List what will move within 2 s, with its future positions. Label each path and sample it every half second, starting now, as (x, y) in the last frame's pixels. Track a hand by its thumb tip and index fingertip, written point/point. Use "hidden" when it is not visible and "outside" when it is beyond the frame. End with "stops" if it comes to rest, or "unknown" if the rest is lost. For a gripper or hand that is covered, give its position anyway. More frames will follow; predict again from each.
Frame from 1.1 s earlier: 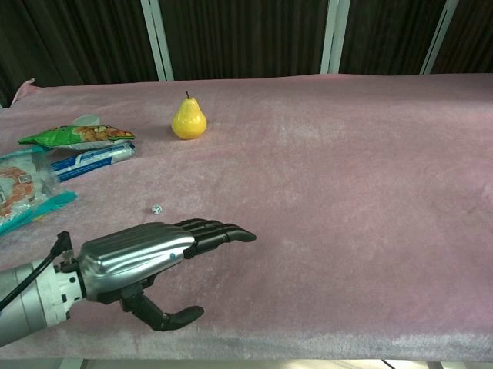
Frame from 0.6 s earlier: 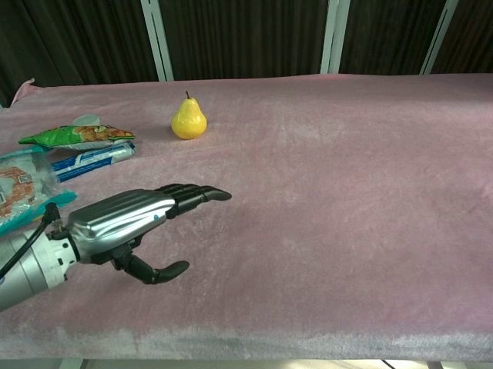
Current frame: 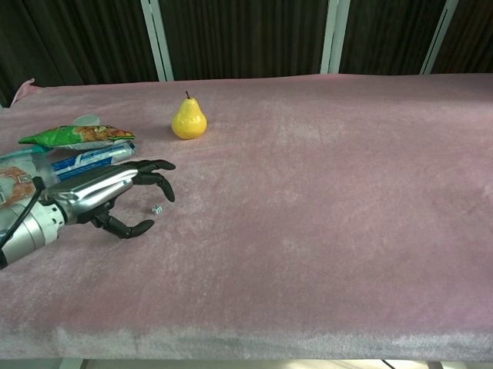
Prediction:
small white die: (157, 209) (157, 209) (155, 211) (168, 186) (204, 231)
five-fingered robot hand: (153, 222)/(173, 200) (152, 218)/(165, 204) (153, 214)/(159, 208) (165, 190)/(171, 183) (168, 169)/(183, 134)

